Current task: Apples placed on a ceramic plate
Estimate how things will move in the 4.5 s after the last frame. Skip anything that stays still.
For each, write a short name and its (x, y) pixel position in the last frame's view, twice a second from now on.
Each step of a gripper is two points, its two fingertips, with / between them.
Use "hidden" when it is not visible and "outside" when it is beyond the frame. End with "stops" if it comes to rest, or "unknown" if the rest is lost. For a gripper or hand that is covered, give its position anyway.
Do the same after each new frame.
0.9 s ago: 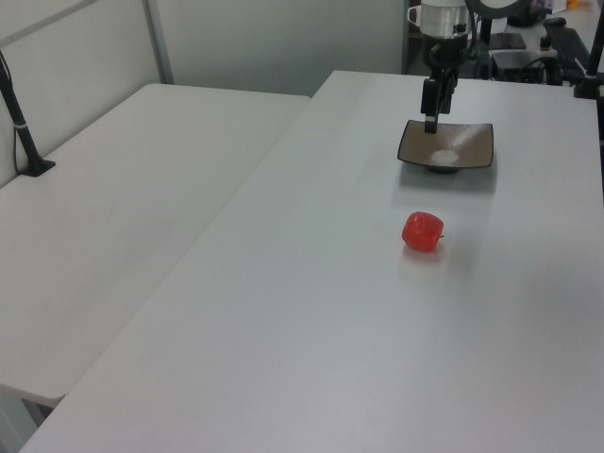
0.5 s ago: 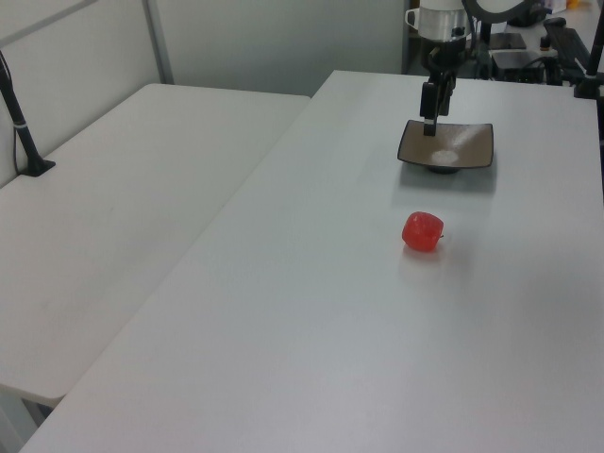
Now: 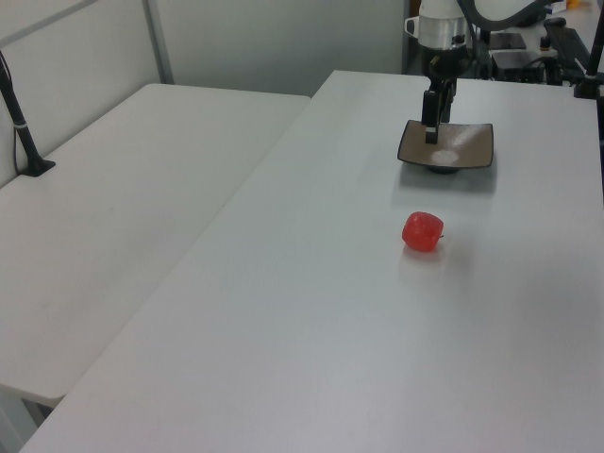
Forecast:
red apple: (423, 231) (423, 231) (423, 231) (421, 224) (413, 193) (427, 145) (443, 138) (442, 149) (438, 147) (437, 145)
gripper: (443, 124)/(432, 143) (436, 170)/(429, 191) (430, 201)/(424, 226) (426, 217)/(423, 237) (419, 191)/(415, 209) (434, 132)/(424, 147) (452, 126)/(441, 140) (451, 136)/(439, 154) (450, 126)/(436, 147) (458, 95)/(443, 114)

